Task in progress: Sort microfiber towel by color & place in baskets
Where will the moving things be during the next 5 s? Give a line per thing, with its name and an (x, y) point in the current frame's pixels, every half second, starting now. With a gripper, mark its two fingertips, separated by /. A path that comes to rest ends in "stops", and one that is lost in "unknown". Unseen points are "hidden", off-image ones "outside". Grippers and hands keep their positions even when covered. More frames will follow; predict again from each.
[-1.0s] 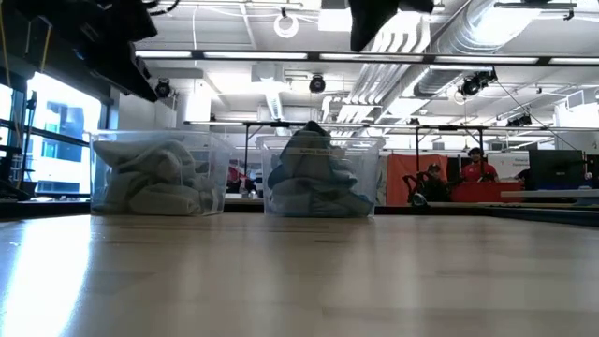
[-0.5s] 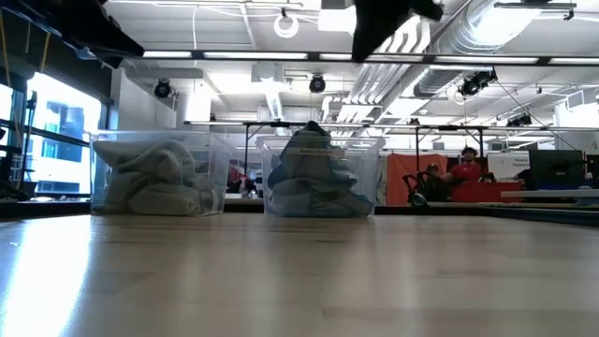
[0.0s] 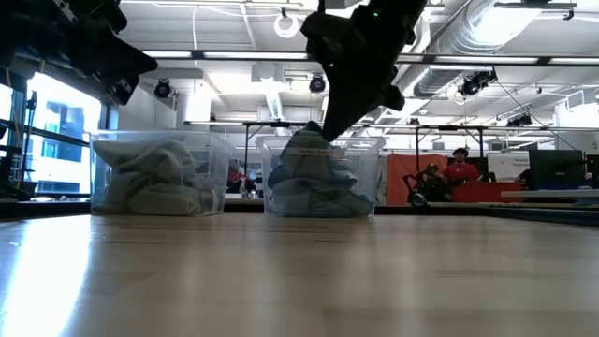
robot's left gripper: (156, 65)/(156, 65) (145, 83)/(145, 83) (144, 66)/(144, 66) (144, 79)/(144, 79) stops
robot's right gripper: (325, 133)/(325, 133) (316, 117)/(316, 117) (319, 118)/(319, 118) (339, 147)/(339, 147) (364, 160)/(364, 160) (417, 105)/(417, 105) (430, 89)/(430, 89) (446, 80)/(446, 80) (462, 81)/(462, 81) (470, 82)/(470, 82) (470, 82)/(470, 82)

